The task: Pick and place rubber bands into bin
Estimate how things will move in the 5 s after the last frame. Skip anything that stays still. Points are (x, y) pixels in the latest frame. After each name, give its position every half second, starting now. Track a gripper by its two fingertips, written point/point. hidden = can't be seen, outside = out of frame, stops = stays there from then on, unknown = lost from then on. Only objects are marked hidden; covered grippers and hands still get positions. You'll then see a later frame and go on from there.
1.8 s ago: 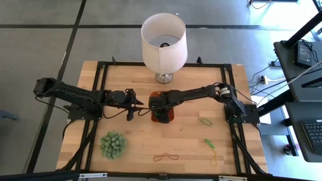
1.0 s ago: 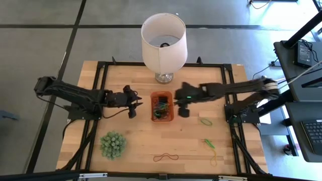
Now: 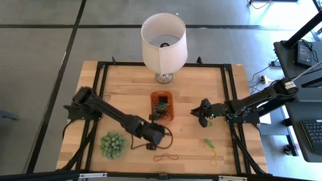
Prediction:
red rubber band: (166, 157) (166, 157) (166, 157) (165, 156) (165, 148) (163, 124) (162, 110) hidden hidden hidden (160, 107)
robot's left gripper: (161, 130)/(161, 133) (163, 148)/(163, 151) (161, 154)/(161, 157) (161, 156)/(161, 156) (161, 148)/(161, 148) (158, 123)/(158, 123) (159, 102)/(159, 102) (160, 108)/(161, 108) (162, 103)/(163, 107) (161, 97)/(162, 101) (153, 101)/(154, 105)

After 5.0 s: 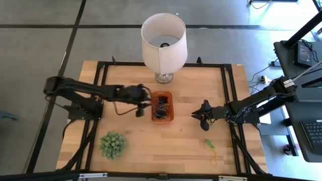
light green rubber band: (206, 122) (206, 122) (206, 122) (206, 122) (206, 122) hidden hidden hidden hidden hidden (184, 107)
robot's left gripper: (152, 101)/(153, 105) (136, 99)/(136, 103) (131, 100)/(131, 104) (128, 98)/(128, 101) stops
robot's right gripper: (191, 116)/(192, 114) (192, 116)/(192, 114) (191, 116)/(192, 114) (191, 116)/(192, 114) (192, 116)/(192, 114) (197, 114)/(198, 114) (211, 123)/(211, 123) (209, 121)/(210, 120) (208, 122)/(208, 121) (208, 117)/(208, 117) (188, 99)/(188, 99)

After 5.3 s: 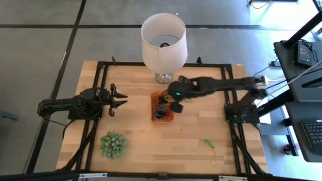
light green rubber band: (169, 100) hidden hidden (162, 105) stops
robot's right gripper: (172, 95)/(172, 95) (164, 104)/(164, 104) (162, 106)/(163, 104) (162, 103)/(163, 99) (179, 107)/(181, 103) (204, 126)/(205, 125) (207, 134)/(209, 133) (206, 141)/(209, 138) (209, 139)/(209, 139) (208, 136)/(208, 136) (204, 142)/(207, 139)

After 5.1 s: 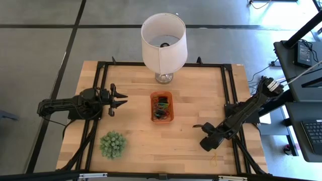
robot's right gripper: (205, 144)/(208, 141) (209, 140)/(210, 139) (206, 128)/(207, 128) (179, 112)/(179, 112) (159, 109)/(159, 109) (160, 114)/(160, 114) (158, 114)/(158, 110) (160, 105)/(161, 101) (182, 120)/(184, 116) (202, 145)/(205, 142) (208, 148)/(211, 145)

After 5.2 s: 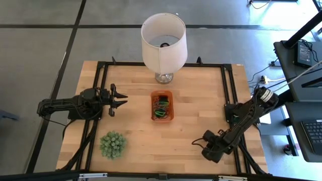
robot's right gripper: (209, 145)/(211, 143) (211, 142)/(211, 142) (207, 124)/(207, 124) (178, 99)/(178, 99) (161, 93)/(161, 93) (160, 108)/(160, 107) (160, 106)/(161, 104) (165, 103)/(166, 100) (178, 106)/(179, 103) (194, 105)/(194, 105) (201, 103)/(201, 103)

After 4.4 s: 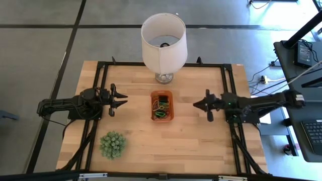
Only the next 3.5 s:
robot's right gripper: (193, 106)/(193, 104) (200, 103)/(200, 103) stops

